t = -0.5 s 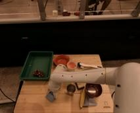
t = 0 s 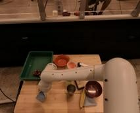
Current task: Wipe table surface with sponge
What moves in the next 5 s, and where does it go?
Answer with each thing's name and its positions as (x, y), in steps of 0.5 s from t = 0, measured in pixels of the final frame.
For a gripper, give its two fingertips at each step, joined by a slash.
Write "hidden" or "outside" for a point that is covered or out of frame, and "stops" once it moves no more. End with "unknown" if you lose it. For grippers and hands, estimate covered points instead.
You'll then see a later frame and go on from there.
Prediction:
blue sponge: (41, 97) (46, 96) (51, 95) (53, 94) (45, 95) (44, 100) (47, 101) (49, 102) (51, 102) stops
robot's right gripper: (41, 96)/(41, 95) (42, 102)/(41, 101) (55, 100)/(54, 99) (55, 93)/(54, 92) (43, 95)/(43, 95) (45, 100)/(44, 100) (52, 102)/(51, 101) stops

